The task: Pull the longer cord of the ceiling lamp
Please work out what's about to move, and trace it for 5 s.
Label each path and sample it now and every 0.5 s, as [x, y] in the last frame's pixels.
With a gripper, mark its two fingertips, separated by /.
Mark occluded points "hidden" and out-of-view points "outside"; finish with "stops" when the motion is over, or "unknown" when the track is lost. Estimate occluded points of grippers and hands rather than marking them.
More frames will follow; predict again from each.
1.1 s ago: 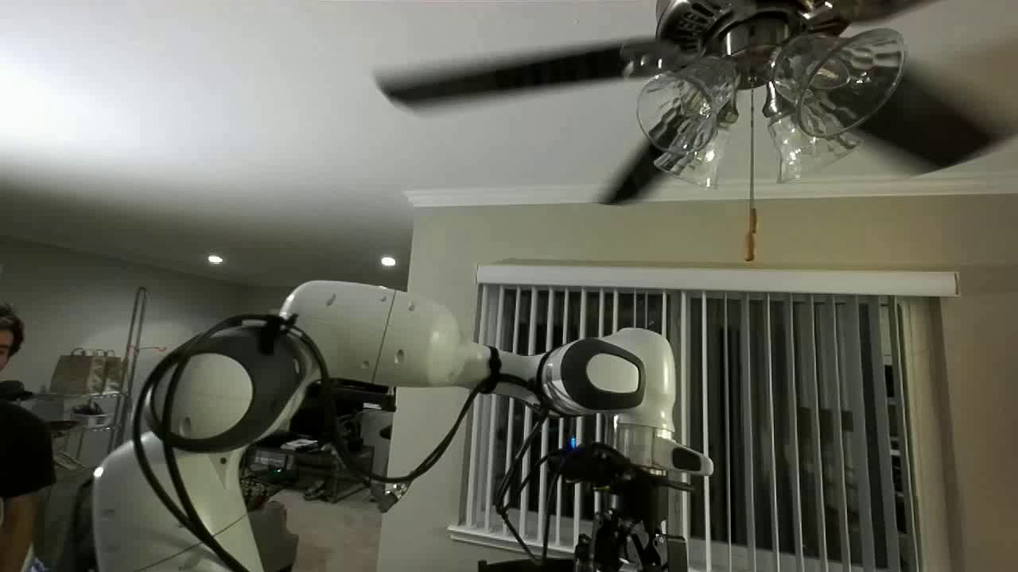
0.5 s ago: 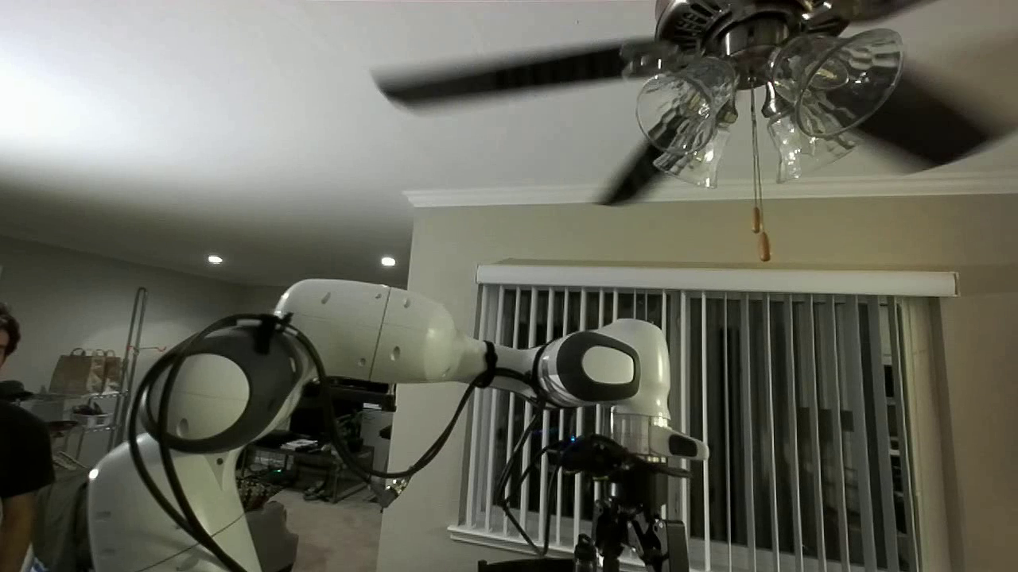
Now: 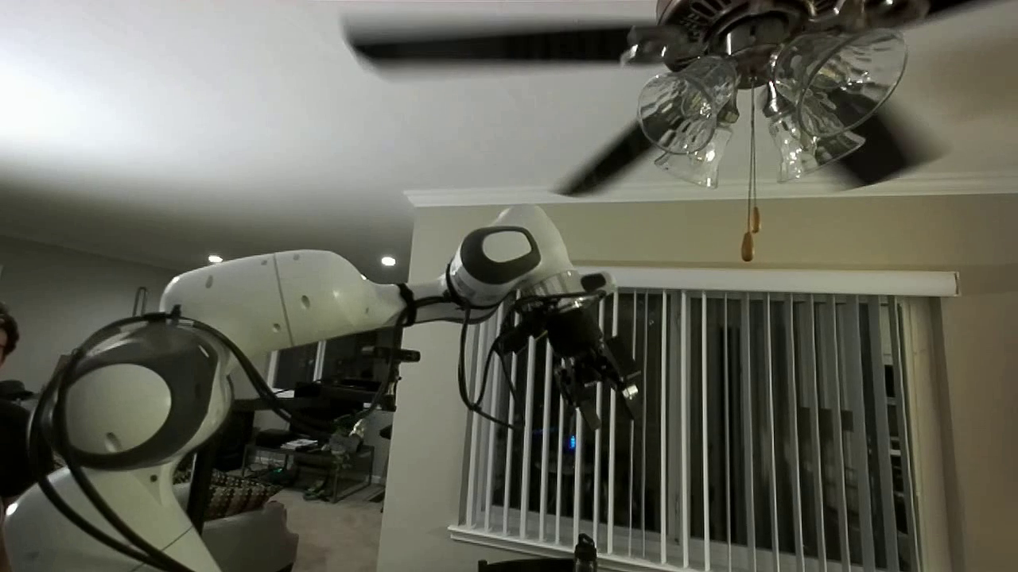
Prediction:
wooden pull handle of the longer cord: [748, 246] [750, 246] [753, 246] [758, 246] [756, 246] [754, 246] [755, 246] [754, 246] [758, 246] [762, 250] [766, 255]
gripper: [636, 420]/[599, 430] [662, 338]/[634, 355] [701, 305]/[676, 324] [692, 281]/[671, 298] [713, 258]/[697, 271] [724, 259]/[707, 271] [714, 259]/[703, 269] [726, 237]/[720, 250] [757, 248]/[750, 259] [768, 240]/[765, 243] [777, 245]/[776, 247]

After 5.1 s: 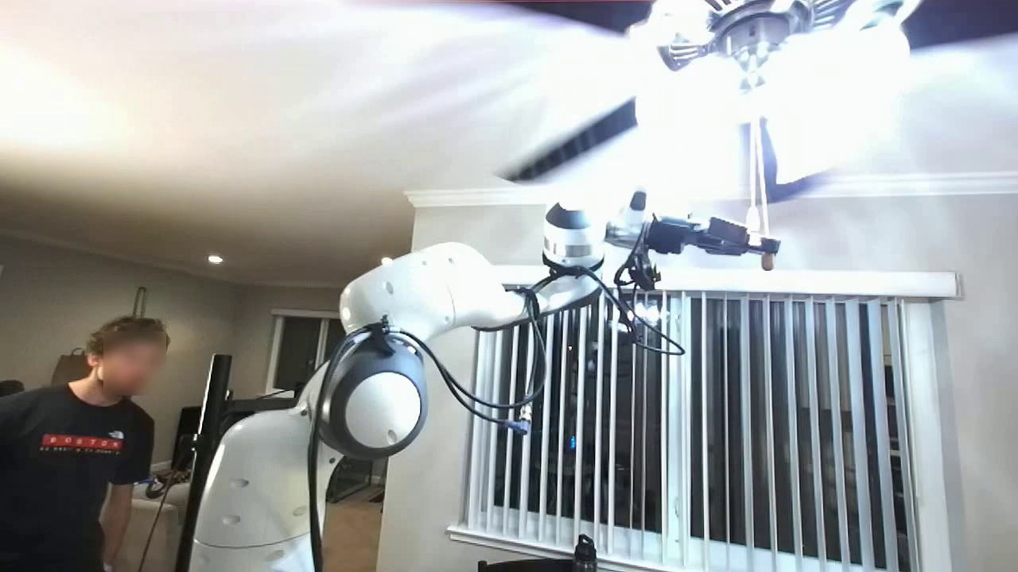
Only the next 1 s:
wooden pull handle of the longer cord: [767, 256] [761, 244] [748, 246]
gripper: [779, 246]/[778, 248] [784, 247]/[783, 251] [779, 263]/[777, 273]

